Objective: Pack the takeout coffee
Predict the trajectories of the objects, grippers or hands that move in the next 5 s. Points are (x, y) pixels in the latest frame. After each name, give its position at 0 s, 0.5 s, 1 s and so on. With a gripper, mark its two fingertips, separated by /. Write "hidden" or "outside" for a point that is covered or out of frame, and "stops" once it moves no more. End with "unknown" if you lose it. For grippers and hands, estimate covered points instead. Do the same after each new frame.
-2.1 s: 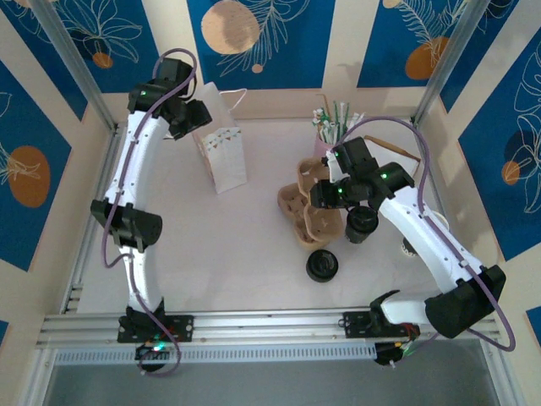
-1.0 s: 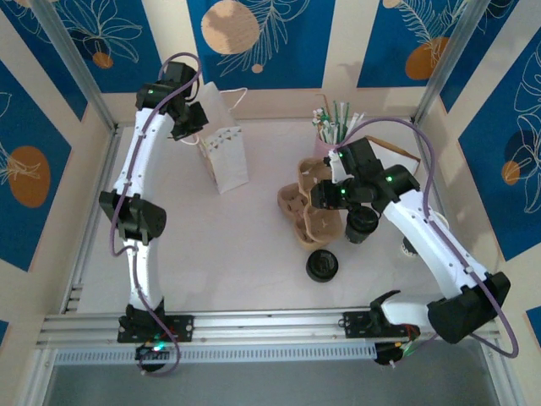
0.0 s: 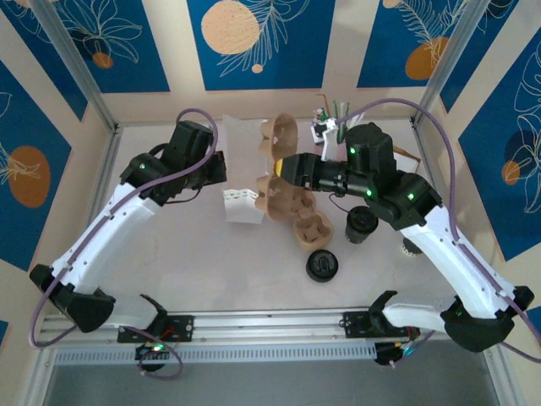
white paper bag: (243, 169) (250, 172) (250, 175) (248, 176) (245, 178) (245, 181) (243, 183) (237, 186) (234, 188) (239, 186) (243, 186)
brown cardboard cup carrier: (277, 167) (266, 151) (263, 152) (264, 161) (265, 170) (265, 175) (266, 177) (269, 181) (263, 188) (265, 191) (267, 193)
robot's left gripper: (221, 167)/(221, 167) (227, 176)/(227, 176) (227, 179)/(227, 179) (231, 178)/(231, 178) (232, 180)/(232, 180) (235, 182)/(235, 182) (237, 182)/(237, 182) (241, 184)/(241, 184) stops
robot's right gripper: (277, 167)/(285, 168) (260, 147)/(270, 150) (255, 156)/(265, 158) (260, 155)/(270, 158) (261, 170)/(271, 174) (262, 174)/(270, 178) (259, 177)/(266, 180) (268, 180)/(276, 184) (259, 188)/(266, 192) (262, 191)/(269, 193) (267, 192)/(272, 195)

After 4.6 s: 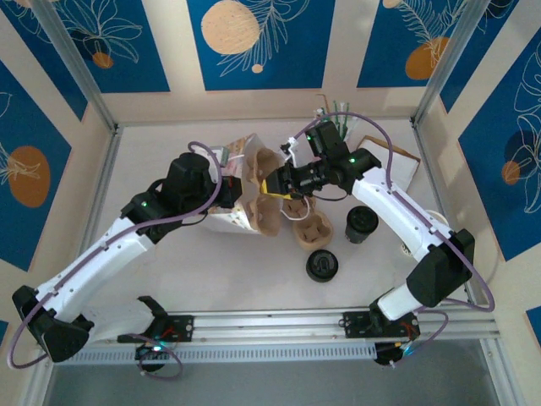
white paper bag: (240, 185) (243, 186) (248, 186) (254, 187) (255, 188) (253, 191) (255, 195) (259, 197) (263, 200) stops
brown cardboard cup carrier: (265, 191) (268, 193) (270, 195) (274, 195) (276, 189) (274, 192) (274, 193) (274, 193) (275, 194) (273, 193) (270, 192)
robot's left gripper: (242, 184)/(242, 184) (242, 185)/(242, 185) (244, 186)/(244, 186) (246, 186)/(246, 186) (252, 189)/(252, 189) (252, 193)/(252, 193) (249, 199)/(249, 199) (247, 201)/(247, 201) (246, 203)/(246, 203) (245, 203)/(245, 203) (244, 208)/(247, 200)
robot's right gripper: (263, 192)/(269, 194) (266, 193)/(272, 195) (269, 196)/(274, 197) (279, 193)/(284, 195) (279, 184)/(284, 189) (273, 187)/(279, 192) (269, 196)/(277, 200) (270, 197)/(279, 200) (270, 193)/(279, 195) (273, 187)/(281, 190) (268, 191)/(276, 194)

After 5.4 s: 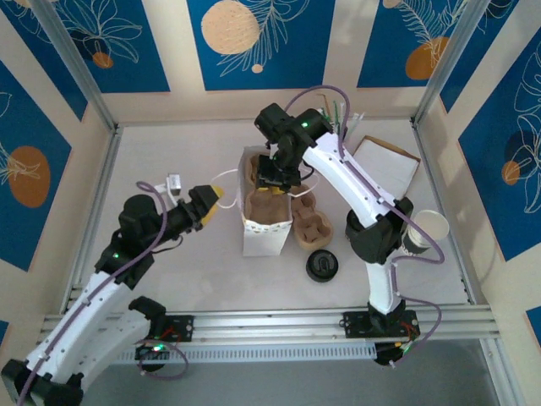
white paper bag: (265, 201) (266, 205) (267, 209) (267, 212) (268, 214) (268, 215) (267, 213) (266, 212) stops
brown cardboard cup carrier: (267, 191) (268, 195) (268, 198) (268, 201) (267, 204) (265, 206) (264, 209) stops
robot's left gripper: (216, 205)/(222, 191) (209, 219)/(218, 205) (211, 217)/(221, 203) (210, 202)/(219, 188) (203, 204)/(214, 191) (197, 204)/(211, 192) (181, 197)/(198, 190) (174, 205)/(193, 201) (190, 235)/(206, 225) (198, 245)/(209, 236) (201, 245)/(211, 236)
robot's right gripper: (263, 190)/(272, 191) (262, 197)/(272, 197) (260, 202)/(270, 201) (263, 204)/(275, 204) (261, 203)/(280, 202) (253, 195)/(276, 194) (255, 188)/(290, 186) (318, 191)/(349, 195) (337, 220)/(350, 227) (312, 232)/(324, 237) (292, 216)/(303, 221)

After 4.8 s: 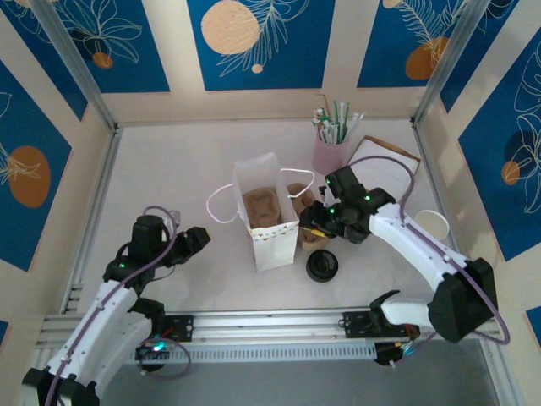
white paper bag: (266, 212) (256, 211) stops
brown cardboard cup carrier: (264, 211) (256, 211) stops
robot's left gripper: (200, 244)/(210, 236) (202, 243)/(212, 234) (201, 242)/(211, 233) (178, 224)/(198, 216) (172, 222)/(196, 215) (175, 225)/(199, 218) (177, 226)/(200, 219) stops
robot's right gripper: (301, 225)/(312, 230) (281, 213)/(291, 217) (281, 212)/(294, 218) (331, 201)/(357, 212) (350, 201)/(378, 215) (353, 208)/(383, 218) (349, 216)/(376, 221) (350, 213)/(379, 217) (351, 212)/(377, 217) stops

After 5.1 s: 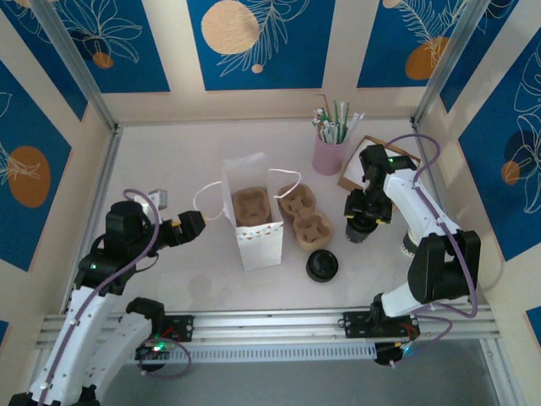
black lidded coffee cup: (361, 224) (361, 219) (359, 205) (353, 188) (331, 181) (276, 194) (261, 192) (252, 190) (251, 192) (252, 198) (255, 206)
robot's left gripper: (180, 223)/(203, 216) (181, 223)/(204, 216) (179, 223)/(202, 216) (184, 216)/(205, 210) (171, 214)/(192, 209) (160, 233)/(173, 229) (170, 238)/(183, 234) (177, 229)/(188, 222) (180, 197)/(190, 188) (199, 173)/(209, 165) (215, 176)/(226, 170)
robot's right gripper: (352, 216)/(375, 220) (352, 216)/(374, 219) (358, 195)/(381, 198) (366, 180)/(389, 184) (348, 182)/(363, 183) (288, 194)/(306, 190) (268, 189)/(292, 183) (247, 189)/(270, 183) (243, 191)/(266, 184) (244, 198)/(267, 191) (248, 208)/(270, 200)

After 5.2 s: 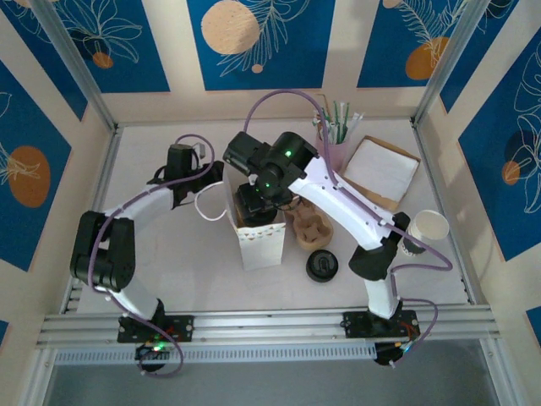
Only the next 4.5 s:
black lidded coffee cup: (257, 210) (260, 213) (260, 216) (260, 219) (261, 221) stops
robot's left gripper: (218, 177)/(228, 171) (215, 182)/(226, 177) (213, 185)/(224, 180) (213, 186)/(224, 181) (213, 187)/(225, 183) (213, 188)/(225, 183) (213, 188)/(225, 183) (210, 191)/(225, 185) (200, 191)/(223, 182) (191, 192)/(215, 182)
robot's right gripper: (249, 210)/(272, 202) (252, 216)/(274, 208) (255, 222)/(277, 213) (252, 225)/(273, 217) (253, 228)/(274, 219) (254, 229)/(275, 221) stops

